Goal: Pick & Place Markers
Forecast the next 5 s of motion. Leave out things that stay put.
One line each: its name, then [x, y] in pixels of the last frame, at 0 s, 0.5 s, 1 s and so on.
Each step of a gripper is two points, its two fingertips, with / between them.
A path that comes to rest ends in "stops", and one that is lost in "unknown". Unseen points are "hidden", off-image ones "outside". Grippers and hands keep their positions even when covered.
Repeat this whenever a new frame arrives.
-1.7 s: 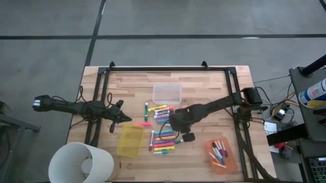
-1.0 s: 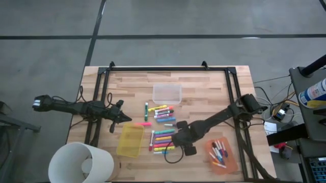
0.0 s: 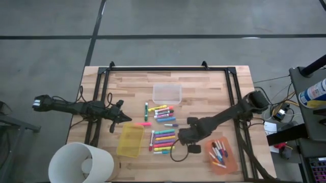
robot's right gripper: [189, 138]/[189, 137] [204, 141]/[204, 140] [221, 150]/[221, 149] [223, 151]/[223, 150] [222, 154]/[226, 151] [215, 149]/[218, 147] [191, 132]/[192, 128] [178, 119]/[179, 116] [174, 126]/[175, 122] [174, 128]/[174, 124] [175, 125]/[175, 125]

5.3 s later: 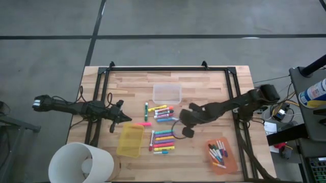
white marker with purple cap: [179, 120] [198, 136] [212, 147] [214, 149] [213, 150] hidden hidden [213, 150] stops
robot's right gripper: [182, 122]/[182, 122] [202, 139]/[202, 138] [217, 152]/[218, 151] [219, 154]/[221, 152] [219, 154]/[223, 151] [210, 145]/[213, 143] [186, 138]/[187, 134] [172, 142]/[173, 137] [164, 147]/[164, 140] [161, 153]/[161, 147] [160, 156]/[160, 151]

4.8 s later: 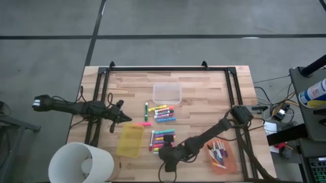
white marker with blue cap: [160, 152] [160, 152] [160, 152] [160, 152] [165, 151] [188, 148] [207, 147] [213, 150] [219, 154] [221, 155] hidden
robot's right gripper: [159, 156]/[159, 151] [162, 156]/[162, 151] [163, 155]/[164, 151] [165, 153]/[165, 151] [167, 152]/[167, 152] [194, 145]/[194, 145] [215, 152]/[215, 152] [225, 157]/[226, 156] [226, 158]/[229, 156] [226, 149]/[229, 146] [207, 141]/[208, 138]

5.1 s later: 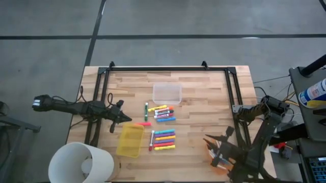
blue marker: [166, 120] [166, 120] [166, 120] [166, 120] [166, 120] [166, 120] [166, 120] [166, 120] [166, 120] [167, 109] [168, 96]
robot's right gripper: [204, 138]/[206, 135] [197, 110]/[198, 108] [183, 113]/[183, 112] [169, 115]/[169, 114] [168, 121]/[168, 116] [172, 121]/[172, 115] [171, 121]/[171, 116] [171, 121]/[171, 116] [169, 123]/[169, 119] [170, 122]/[170, 121] [171, 102]/[171, 101]

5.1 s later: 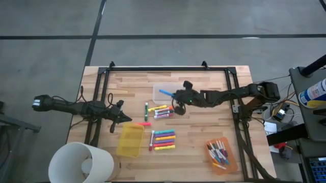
robot's left gripper: [131, 121]/[131, 121] [131, 121]/[131, 121] [131, 121]/[131, 121] [132, 121]/[131, 121] [131, 121]/[131, 121] [132, 121]/[132, 121] [132, 116]/[132, 116] [135, 104]/[135, 104] [149, 104]/[151, 107] [153, 108]/[154, 112] [152, 107]/[154, 111]
robot's right gripper: [172, 97]/[172, 95] [171, 93]/[172, 91] [169, 93]/[170, 88] [180, 102]/[181, 102] [203, 102]/[203, 102] [207, 105]/[207, 105] [208, 109]/[208, 109] [205, 111]/[205, 111] stops

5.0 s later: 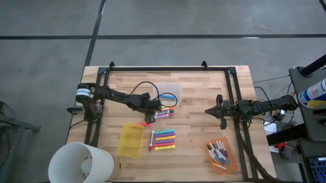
yellow marker: [157, 108] [160, 107] [162, 102] [164, 94] [165, 91] stops
teal marker: [164, 132] [164, 132] [164, 132] [164, 132] [164, 132] [164, 132] [164, 132] [164, 132] [164, 132] [165, 131] [170, 121]
robot's left gripper: [152, 107]/[154, 111] [155, 108]/[155, 110] [162, 105]/[162, 107] [160, 92]/[160, 93] [159, 89]/[160, 94] [164, 98]/[165, 103] [169, 118]/[169, 124] [167, 128]/[168, 134] [163, 127]/[164, 132] [164, 127]/[164, 132] [168, 123]/[168, 124]

